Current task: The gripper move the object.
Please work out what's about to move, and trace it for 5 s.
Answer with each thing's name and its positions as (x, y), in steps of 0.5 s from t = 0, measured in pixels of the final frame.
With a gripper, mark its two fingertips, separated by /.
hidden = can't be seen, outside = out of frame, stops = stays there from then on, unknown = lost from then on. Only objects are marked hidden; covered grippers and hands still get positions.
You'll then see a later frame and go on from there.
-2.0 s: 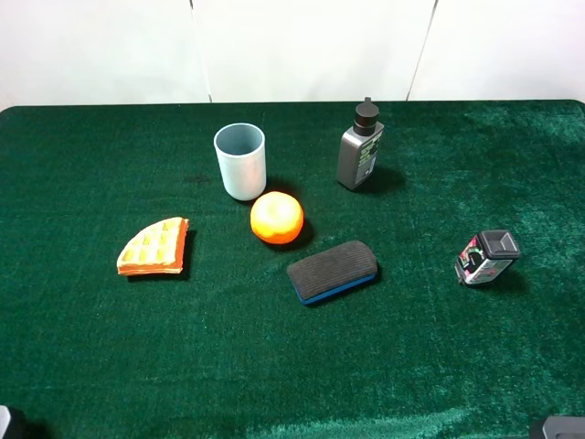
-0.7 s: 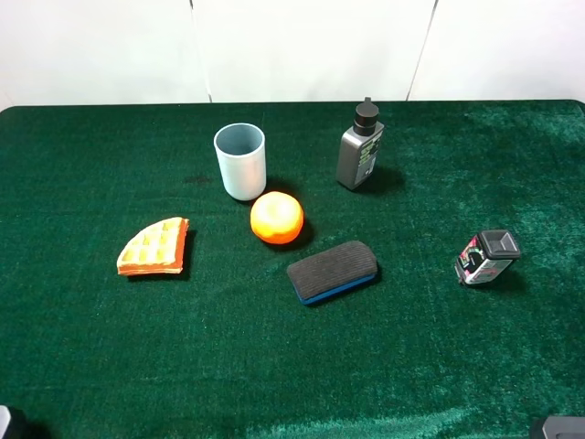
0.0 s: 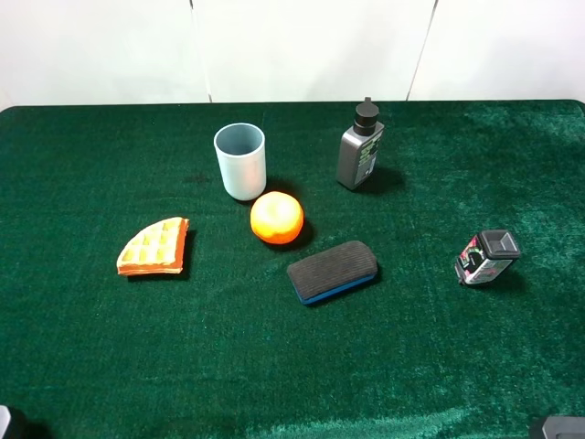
small black box with pink label: (487, 257) (487, 257) (487, 257) (487, 257) (487, 257) (487, 257) (487, 257) (488, 257) (489, 256) (492, 254) (501, 234)
black robot gripper: outside outside (532, 207)/(583, 207) (515, 214)/(581, 214) (487, 235)/(562, 234) (470, 250)/(545, 248) (460, 262)/(530, 259) (456, 269)/(519, 267) (464, 269)/(512, 268) (473, 267)/(508, 268) (482, 247)/(519, 249)

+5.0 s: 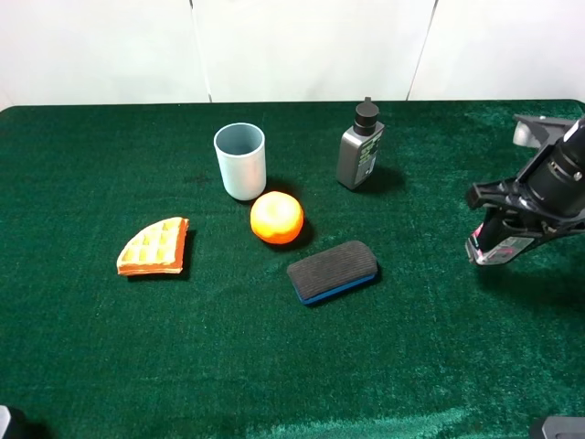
small black box with pink label: (501, 236) (504, 204) (498, 143) (473, 129) (449, 115) (432, 118) (423, 135) (421, 138) (420, 140) (421, 144) (420, 154)
black robot gripper: (482, 250)/(518, 252) (485, 217)/(525, 220) (479, 156)/(521, 160) (457, 141)/(494, 145) (434, 127)/(466, 130) (418, 129)/(447, 132) (408, 147)/(436, 148) (406, 150)/(433, 152) (405, 152)/(433, 154) (404, 152)/(438, 154) (394, 152)/(451, 156)

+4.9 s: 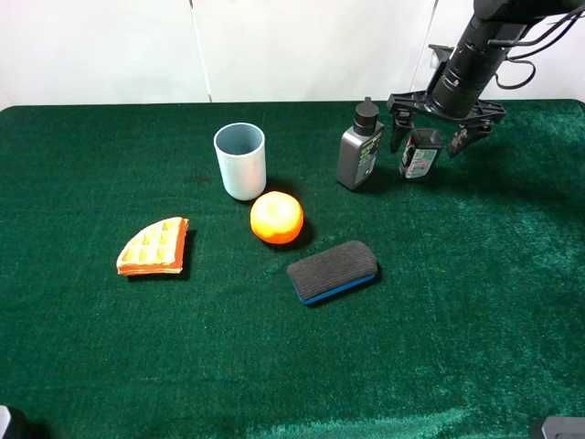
black robot gripper: (394, 151)/(451, 155) (395, 155)/(453, 159) (408, 131)/(471, 135) (430, 94)/(503, 99) (467, 50)/(554, 57) (538, 20)/(582, 28) outside outside outside outside outside

